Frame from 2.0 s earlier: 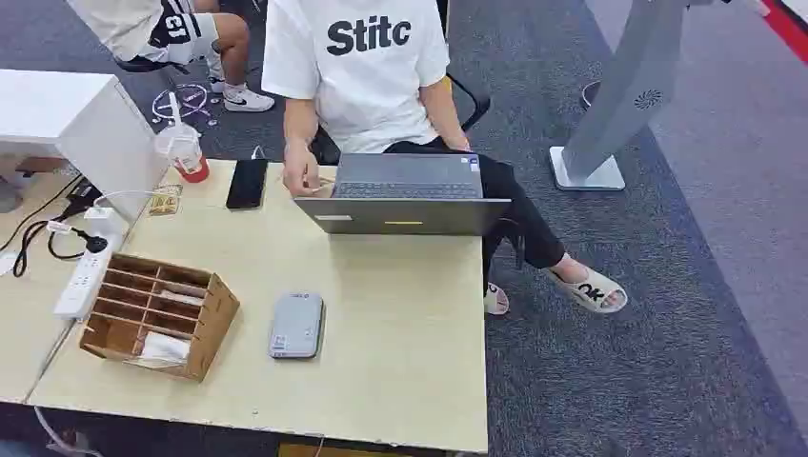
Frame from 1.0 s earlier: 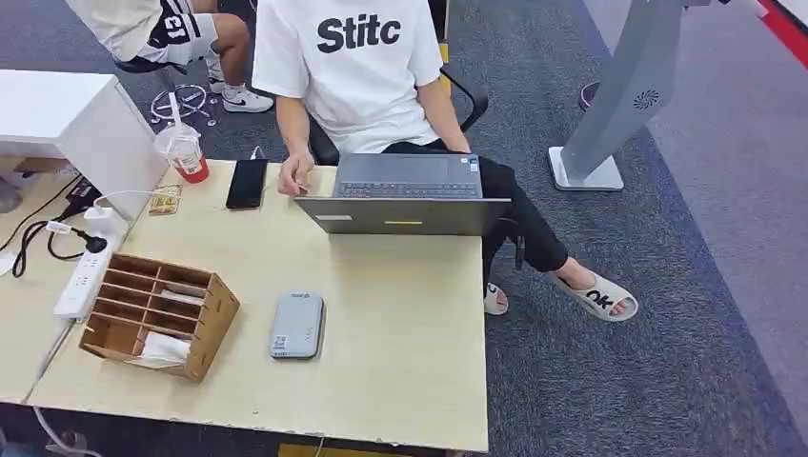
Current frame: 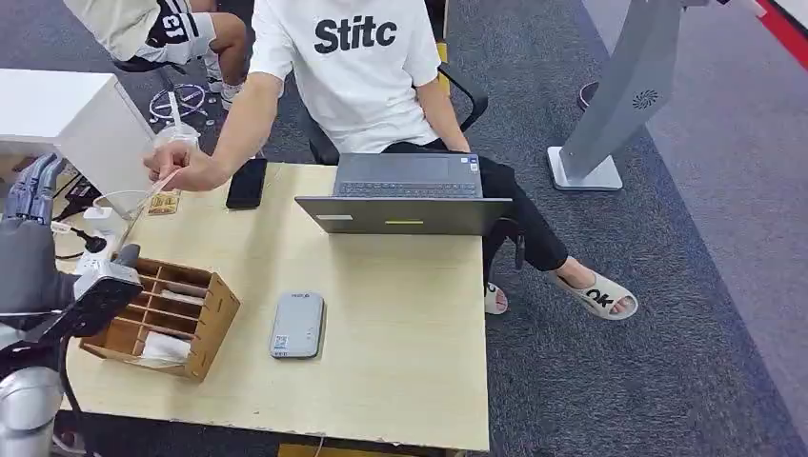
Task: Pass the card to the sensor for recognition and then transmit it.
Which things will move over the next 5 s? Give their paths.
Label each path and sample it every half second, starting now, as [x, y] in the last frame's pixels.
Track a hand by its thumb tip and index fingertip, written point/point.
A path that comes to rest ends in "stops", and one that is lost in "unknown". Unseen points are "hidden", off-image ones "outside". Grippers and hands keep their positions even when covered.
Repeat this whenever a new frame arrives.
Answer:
small patterned card: [163, 183] [146, 226] [141, 215] [136, 220] [184, 240] [232, 260] [265, 274] [286, 289] [276, 294] [262, 288] [202, 241]
five-fingered robot hand: [134, 247]/[62, 159] [116, 246]/[78, 150] [138, 225]/[134, 197] [136, 223]/[135, 210] [184, 244]/[183, 230] [232, 266]/[231, 251] [266, 283]/[265, 266] [290, 300]/[289, 281] [279, 301]/[282, 285] [263, 295]/[264, 278] [199, 247]/[198, 231]
human hand (seated person's right) on the left: [164, 174]/[153, 175] [169, 206]/[159, 211] [162, 203]/[149, 207] [235, 212]/[237, 226] [262, 229]/[259, 240] [288, 246]/[282, 254] [315, 268]/[301, 285] [316, 270]/[306, 286] [308, 259]/[302, 266] [309, 258]/[303, 265] [268, 237]/[260, 249]
background person's hand: outside outside outside outside outside outside [212, 41]/[205, 49] [173, 97]/[166, 107] [176, 96]/[170, 106] [179, 94]/[173, 104] [184, 92]/[179, 102]

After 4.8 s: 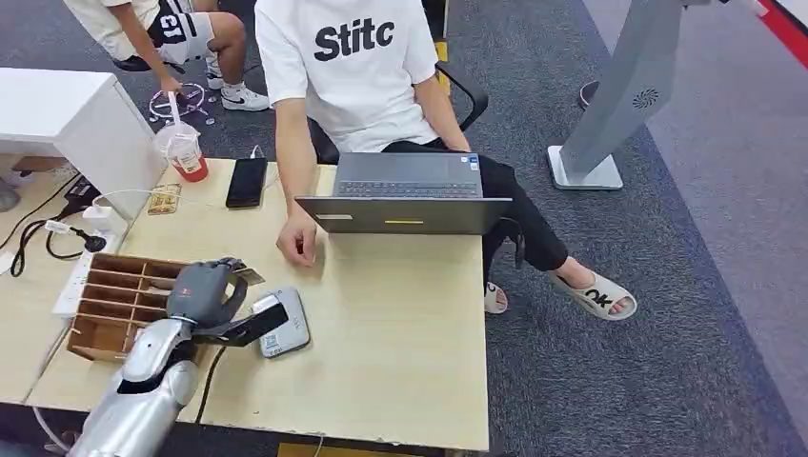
small patterned card: [242, 275] [141, 191] [104, 157] [222, 207] [293, 237] [294, 235] stops
five-fingered robot hand: [241, 280]/[240, 264] [136, 198]/[135, 182] [104, 167]/[101, 149] [148, 183]/[119, 121] [203, 223]/[170, 133] [210, 321]/[203, 233] [166, 403]/[173, 313] [130, 418]/[132, 325] [111, 415]/[106, 324] [106, 410]/[97, 321] [106, 393]/[98, 307]
human hand (seated person's right) on the left: [309, 258]/[303, 265] [206, 207]/[196, 225] [115, 150]/[112, 169] [221, 226]/[207, 243] [292, 282]/[280, 295] [299, 270]/[292, 282] [298, 254]/[291, 263] [299, 252]/[293, 261] [299, 252]/[294, 261] [300, 251]/[294, 260] [295, 245]/[289, 254]

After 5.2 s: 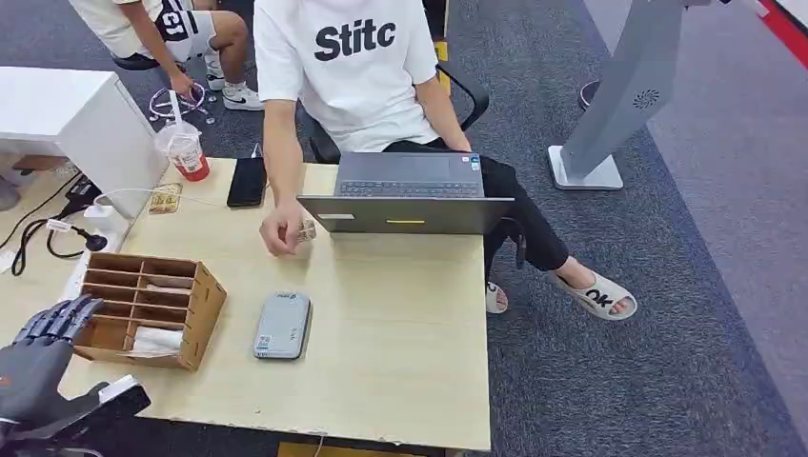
wooden desk organizer: [145, 312] [145, 312] [145, 312] [145, 312] [145, 312] [142, 321] [139, 331] stops
five-fingered robot hand: [106, 385]/[101, 300] [109, 386]/[104, 303] [111, 385]/[107, 302] [135, 361]/[131, 289] [140, 359]/[136, 317] [129, 349]/[127, 315] [118, 339]/[117, 313] [109, 331]/[110, 312] outside outside [16, 124]/[11, 77]
human hand (seated person's right) on the left: [292, 241]/[285, 251] [287, 241]/[280, 250] [284, 240]/[279, 250] [285, 240]/[280, 250] [285, 240]/[280, 250] [286, 240]/[281, 250] [286, 240]/[282, 250] [259, 231]/[254, 246] [123, 185]/[109, 225] [3, 128]/[4, 158] [115, 120]/[91, 144]

